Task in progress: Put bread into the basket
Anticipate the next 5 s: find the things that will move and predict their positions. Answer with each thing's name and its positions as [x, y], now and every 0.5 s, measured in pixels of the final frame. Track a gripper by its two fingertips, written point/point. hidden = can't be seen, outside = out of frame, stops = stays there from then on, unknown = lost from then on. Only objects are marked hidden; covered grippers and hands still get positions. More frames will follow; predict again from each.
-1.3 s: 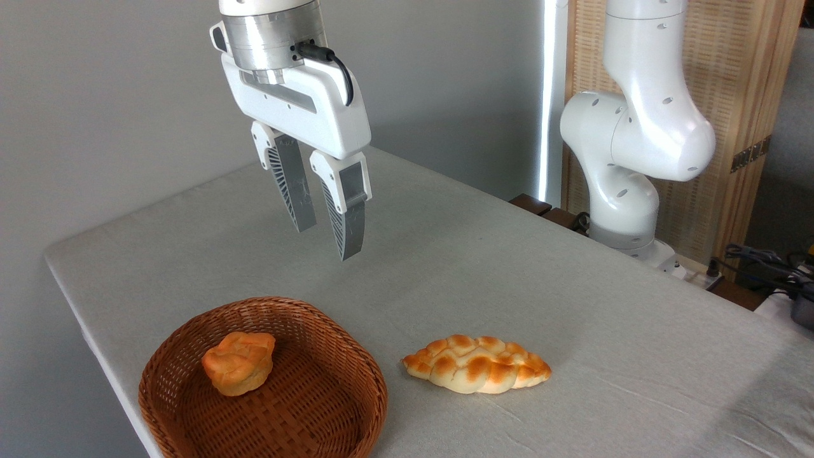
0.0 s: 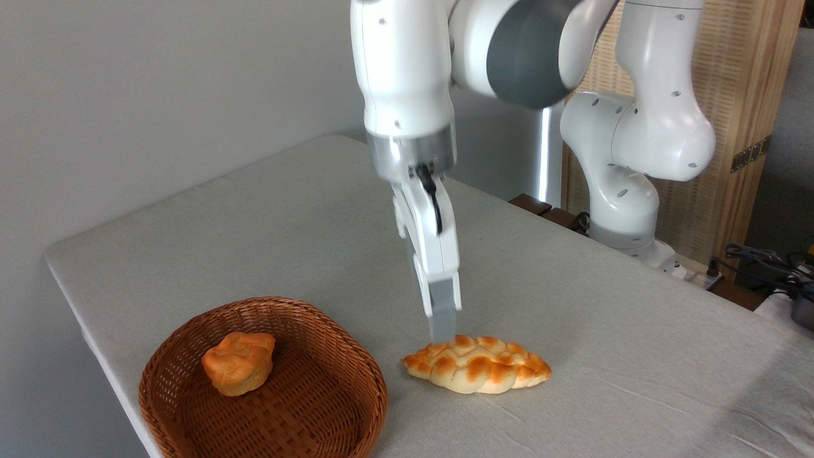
braided bread loaf: [476, 364] [476, 364] [476, 364] [478, 352] [364, 356] [249, 360] [248, 363] [247, 375] [247, 416] stops
robot gripper: [430, 309]/[444, 342] [459, 351]/[474, 385] [460, 361]/[474, 397] [464, 349]/[474, 373] [352, 352]/[373, 377] [240, 355]/[272, 382] [238, 356]/[271, 387] [236, 355]/[270, 392] [241, 338]/[283, 378] [283, 266]/[331, 299] [308, 223]/[360, 251]

